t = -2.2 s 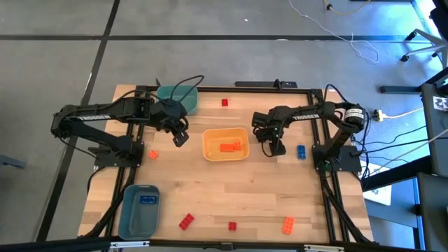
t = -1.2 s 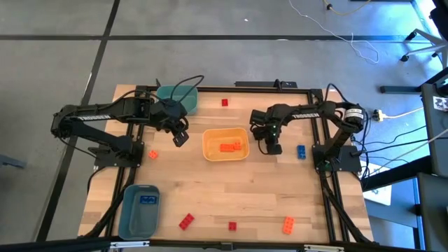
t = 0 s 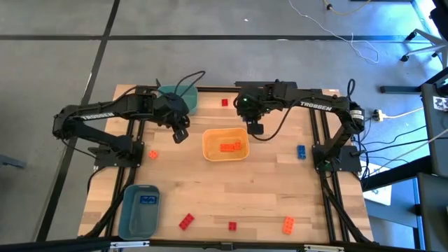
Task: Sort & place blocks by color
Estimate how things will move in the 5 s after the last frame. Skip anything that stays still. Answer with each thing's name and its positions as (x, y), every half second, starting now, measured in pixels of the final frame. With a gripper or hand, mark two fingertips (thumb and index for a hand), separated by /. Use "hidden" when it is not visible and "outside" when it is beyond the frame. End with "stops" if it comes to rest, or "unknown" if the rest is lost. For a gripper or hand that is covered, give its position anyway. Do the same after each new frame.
small blue block: hidden (240, 120) (235, 126) (234, 128) (233, 129) stops
robot's left gripper: (188, 122)/(190, 127) (209, 120)/(207, 126) (227, 124)/(224, 128) (232, 131)/(229, 135) (232, 131)/(229, 135) (232, 131)/(228, 135) (232, 131)/(229, 134) (231, 130)/(228, 133) (231, 130)/(228, 134) (236, 130)/(233, 133) (236, 130)/(234, 133)
robot's right gripper: (246, 115)/(246, 115) (239, 117)/(239, 117) (232, 126)/(232, 126) (232, 126)/(232, 126) (230, 127)/(230, 127) stops

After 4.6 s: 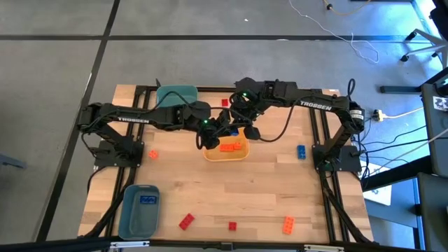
small blue block: (234, 132) (234, 132) (233, 132) (233, 132) (233, 132) (233, 132) (224, 134) (212, 135) (195, 145) (167, 178) hidden
robot's left gripper: (236, 130)/(233, 133) (236, 130)/(234, 133) (235, 133)/(233, 136) (235, 133)/(233, 135) (235, 133)/(232, 135) (235, 133)/(232, 136) (233, 134)/(231, 136) (224, 127)/(222, 130) (199, 142)/(197, 146) (159, 183)/(159, 187) (143, 206)/(143, 210)
robot's right gripper: (230, 130)/(230, 130) (230, 131)/(230, 129) (230, 130)/(230, 128) (231, 129)/(231, 127) (232, 127)/(232, 125) (232, 128)/(231, 126) (234, 125)/(233, 120) (251, 119)/(250, 113) (263, 113)/(261, 107) (263, 113)/(262, 107) (263, 119)/(261, 114)

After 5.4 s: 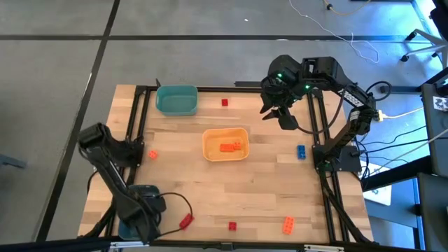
robot's left gripper: (146, 211)/(147, 215) (151, 215)/(152, 219) (153, 212)/(155, 219) (155, 210)/(157, 217) (151, 198)/(153, 204) (151, 172)/(157, 174) (158, 163)/(164, 164) (164, 147)/(170, 149) (165, 131)/(171, 134) stops
robot's right gripper: (263, 119)/(261, 114) (263, 119)/(261, 114) (263, 119)/(261, 114) (263, 119)/(261, 114) (263, 120)/(261, 114) (263, 119)/(261, 114) (263, 115)/(261, 109) (268, 106)/(269, 102) (263, 105)/(265, 101) (252, 104)/(254, 100) (248, 102)/(249, 99)

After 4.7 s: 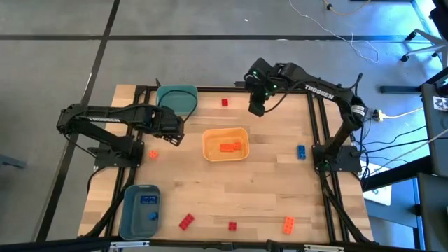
hand on the right: outside outside (259, 249)/(264, 238) (254, 239)/(259, 226) (246, 235)/(251, 221) (239, 232)/(245, 218) (237, 232)/(243, 218) (238, 230)/(244, 216) (239, 228)/(246, 214) (241, 227)/(247, 213) (242, 225)/(248, 211)
robot's left gripper: (165, 130)/(171, 133) (165, 130)/(171, 133) (165, 129)/(171, 133) (173, 124)/(178, 128) (178, 115)/(183, 118) (178, 114)/(184, 117) stops
robot's right gripper: (250, 103)/(251, 100) (245, 104)/(247, 98) (233, 99)/(234, 89) (232, 100)/(233, 91) (224, 94)/(224, 85) (223, 100)/(223, 92) (225, 106)/(224, 98) stops

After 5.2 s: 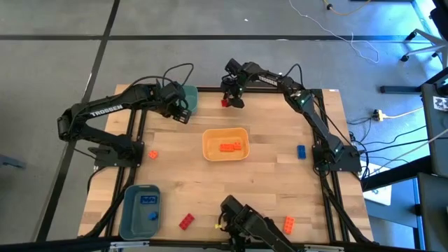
small red block: (225, 102) (225, 103) (225, 104) (226, 103) (223, 100) (215, 105) (211, 108) (209, 102) (208, 95) stops
hand on the right: (242, 225)/(249, 211) (244, 224)/(250, 210) (244, 224)/(250, 210) (244, 225)/(250, 211) (238, 229)/(244, 215) (228, 240)/(234, 226) (222, 244)/(228, 231) (221, 242)/(226, 229) (221, 241)/(225, 229) (219, 241)/(222, 229) (218, 242)/(220, 230)
robot's left gripper: (177, 112)/(182, 114) (176, 112)/(182, 114) (177, 113)/(182, 115) (177, 113)/(182, 115) (177, 113)/(182, 115) (175, 110)/(181, 113) (175, 103)/(179, 108) (191, 97)/(193, 104) (196, 93)/(200, 97) (197, 91)/(201, 92) (199, 90)/(201, 91)
robot's right gripper: (226, 107)/(223, 100) (227, 107)/(225, 102) (227, 107)/(225, 103) (229, 105)/(227, 101) (225, 101)/(224, 97) (217, 108)/(216, 103) (213, 112)/(212, 107) (211, 105)/(210, 100) (210, 98)/(209, 93) (210, 95)/(208, 89) (206, 96)/(204, 90)

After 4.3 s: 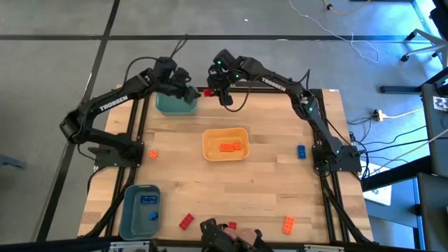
small red block: (208, 92) (207, 93) (205, 94) (204, 94) (203, 94) (202, 94) hidden hidden hidden (169, 103) (169, 105)
hand on the right: (220, 241)/(223, 228) (218, 242)/(221, 230) (217, 243)/(219, 231) (216, 244)/(216, 233) (215, 242)/(216, 230) (216, 240)/(217, 228) (226, 237)/(228, 226) (237, 234)/(242, 224) (243, 234)/(249, 224) (248, 236)/(253, 226) (249, 237)/(253, 227)
robot's left gripper: (198, 93)/(201, 95) (197, 92)/(200, 93) (203, 92)/(205, 93) (203, 92)/(205, 93) (203, 93)/(205, 94) (202, 95)/(204, 96) (199, 98)/(201, 98) (185, 91)/(188, 92) (166, 93)/(170, 94) (168, 99)/(171, 100) (169, 103)/(173, 104)
robot's right gripper: (210, 95)/(209, 90) (208, 95)/(206, 89) (205, 98)/(203, 92) (204, 97)/(202, 91) (204, 97)/(202, 90) (204, 94)/(202, 87) (207, 86)/(206, 78) (217, 75)/(216, 67) (223, 72)/(223, 64) (227, 76)/(226, 68) (228, 78)/(227, 70)

